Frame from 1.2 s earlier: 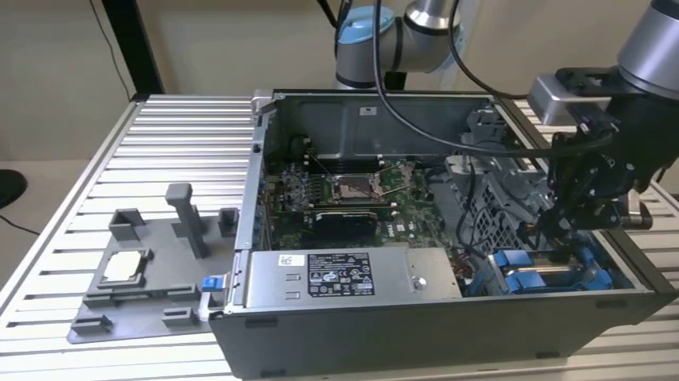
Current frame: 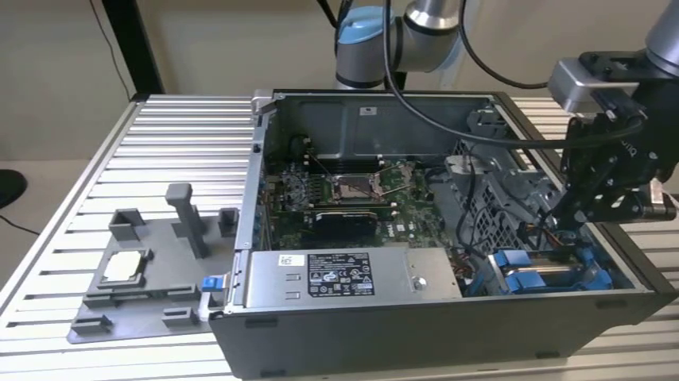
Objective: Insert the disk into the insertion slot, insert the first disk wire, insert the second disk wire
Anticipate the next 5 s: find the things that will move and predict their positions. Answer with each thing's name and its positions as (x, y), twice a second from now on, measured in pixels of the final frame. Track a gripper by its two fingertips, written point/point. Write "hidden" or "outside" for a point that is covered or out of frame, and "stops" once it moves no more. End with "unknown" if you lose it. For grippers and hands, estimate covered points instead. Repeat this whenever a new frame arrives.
gripper: (561, 220)/(561, 220) (559, 184)/(595, 248) (570, 187)/(608, 253) (581, 192)/(620, 260) (585, 201)/(625, 271) (588, 203)/(627, 273) (586, 203)/(623, 273) (585, 204)/(621, 273) (584, 204)/(618, 273) stops

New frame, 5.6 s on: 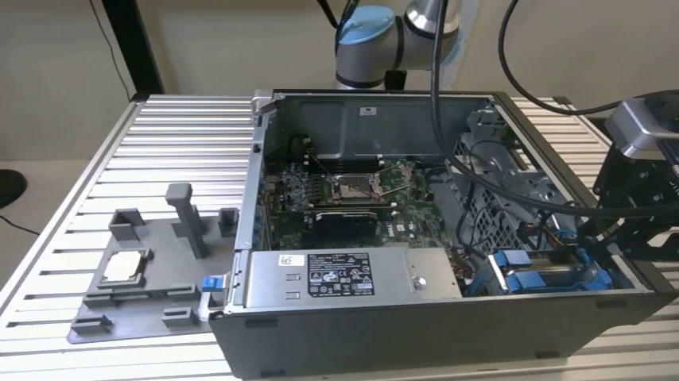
gripper: (583, 204)/(615, 273) (583, 204)/(615, 273) (582, 204)/(615, 273) (582, 204)/(615, 272) (580, 198)/(613, 267) (568, 226)/(576, 245) (558, 238)/(558, 238) stops

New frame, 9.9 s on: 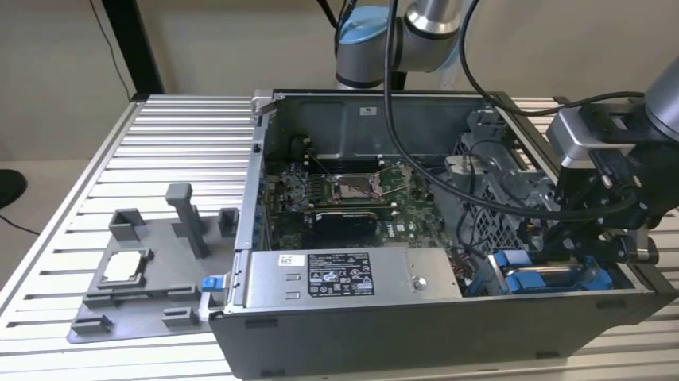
gripper: (553, 244)/(553, 244) (552, 244)/(552, 244) (552, 244)/(552, 244) (552, 245)/(552, 245) (551, 245)/(551, 245) (550, 246)/(550, 246) (550, 247)/(550, 247) (549, 249)/(549, 249) (548, 249)/(548, 249) (540, 211)/(572, 279) (547, 201)/(581, 270)

